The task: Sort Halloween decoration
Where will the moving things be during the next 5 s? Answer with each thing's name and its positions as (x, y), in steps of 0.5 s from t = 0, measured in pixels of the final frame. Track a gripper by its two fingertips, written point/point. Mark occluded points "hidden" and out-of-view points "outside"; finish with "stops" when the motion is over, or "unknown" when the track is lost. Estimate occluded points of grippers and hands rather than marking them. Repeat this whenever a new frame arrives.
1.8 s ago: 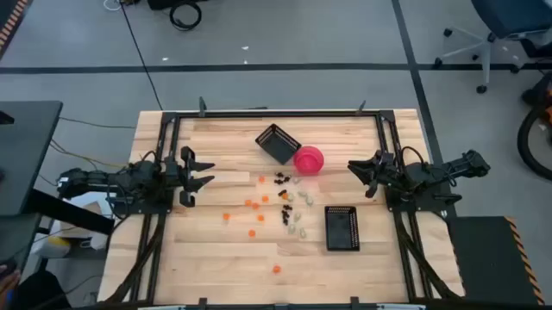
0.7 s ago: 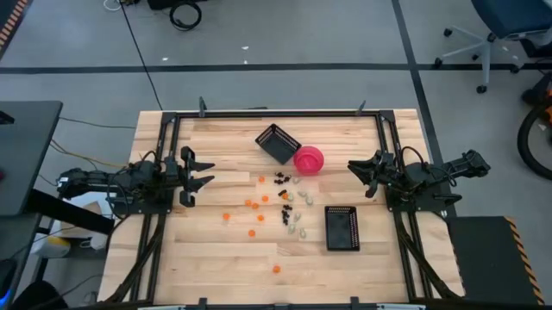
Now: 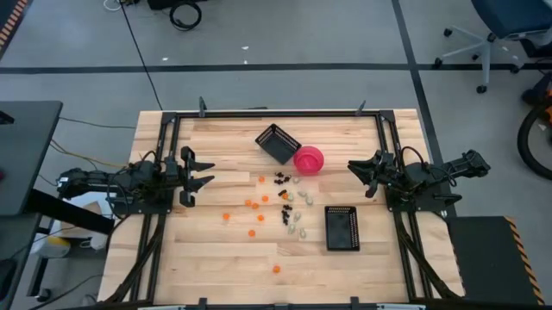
robot's left gripper: (214, 168)/(215, 178) (214, 168)/(215, 178) (213, 166)/(212, 175) (205, 161)/(204, 169) (213, 162)/(213, 171) (229, 160)/(230, 170) (230, 147)/(233, 156) stops
robot's right gripper: (348, 165)/(349, 162) (348, 165)/(349, 162) (348, 164)/(350, 159) (353, 161)/(353, 157) (349, 158)/(350, 153) (309, 180)/(310, 175) (283, 200)/(284, 191) (265, 204)/(265, 192) stops

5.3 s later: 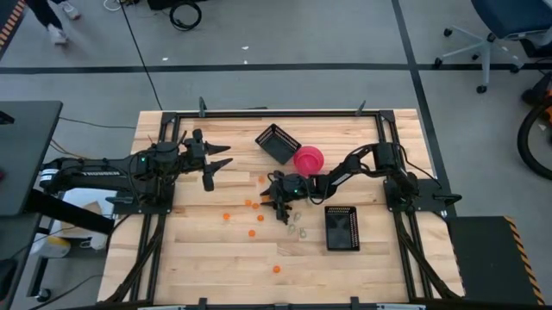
orange toy pumpkin: (260, 218) (260, 218) (260, 218) (260, 218) (260, 218) (260, 218) (260, 218) (265, 220) (284, 227) stops
robot's left gripper: (230, 150)/(232, 159) (230, 150)/(232, 159) (230, 150)/(232, 159) (240, 151)/(242, 160) (245, 154)/(248, 162) (240, 152)/(243, 161) stops
robot's right gripper: (262, 203)/(262, 195) (263, 201)/(262, 196) (264, 187)/(264, 181) (270, 148)/(272, 143) (273, 148)/(277, 140) (259, 166)/(262, 155) (247, 202)/(247, 190) (251, 214)/(251, 202) (256, 209)/(255, 200) (258, 205)/(257, 200) (260, 193)/(260, 190)

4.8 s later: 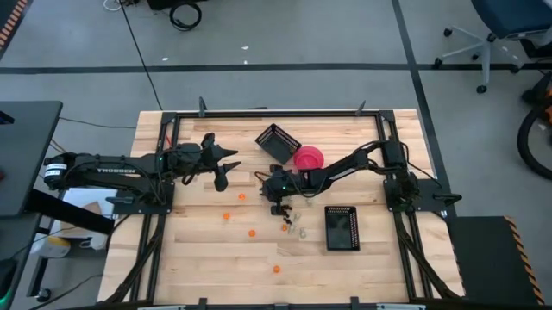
robot's right gripper: (260, 195)/(260, 191) (261, 188)/(261, 183) (264, 194)/(265, 182) (267, 194)/(268, 188) (270, 188)/(270, 182) (271, 157)/(273, 151) (274, 152)/(278, 145) (268, 160)/(271, 150) (255, 181)/(257, 171) (258, 183)/(261, 173) (260, 187)/(262, 177)

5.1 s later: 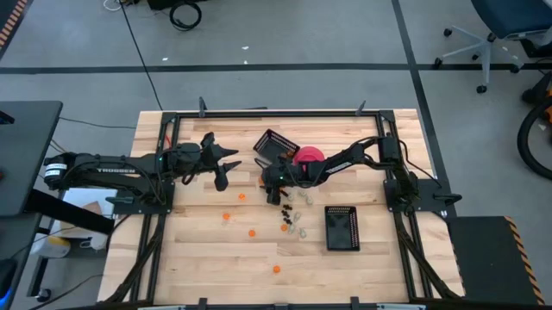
orange toy pumpkin: (241, 196) (241, 196) (241, 196) (241, 196) (241, 196) (243, 196) (245, 196) (247, 196) hidden hidden (287, 153)
robot's right gripper: (260, 188)/(262, 177) (260, 194)/(260, 186) (262, 189)/(263, 179) (251, 195)/(255, 182) (238, 204)/(240, 190) (238, 204)/(239, 192) (241, 203)/(242, 195) (251, 194)/(251, 188) (265, 166)/(266, 160) (273, 154)/(276, 146) (286, 180)/(286, 168)

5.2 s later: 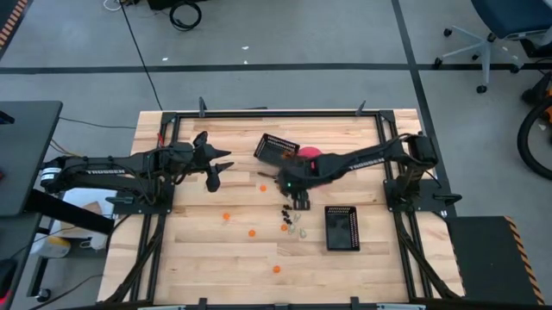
robot's right gripper: (292, 192)/(292, 180) (300, 198)/(301, 187) (302, 199)/(303, 189) (301, 194)/(302, 188) (297, 182)/(298, 177) (307, 169)/(308, 163) (306, 167)/(307, 158) (297, 185)/(296, 176) (295, 185)/(292, 176) (300, 185)/(296, 177) (300, 188)/(296, 182)

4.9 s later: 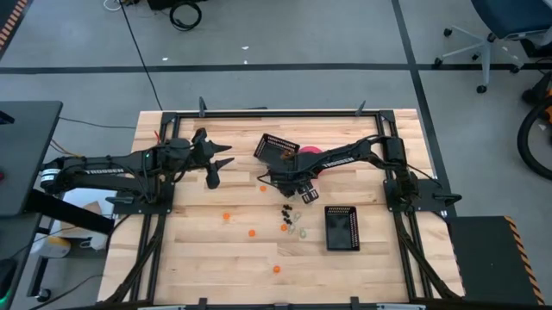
robot's right gripper: (300, 188)/(296, 180) (298, 188)/(295, 184) (298, 179)/(296, 175) (310, 163)/(310, 157) (307, 170)/(306, 162) (302, 203)/(301, 192) (310, 208)/(310, 194) (309, 205)/(308, 195) (306, 200)/(305, 193) (304, 202)/(303, 193) (301, 206)/(300, 193)

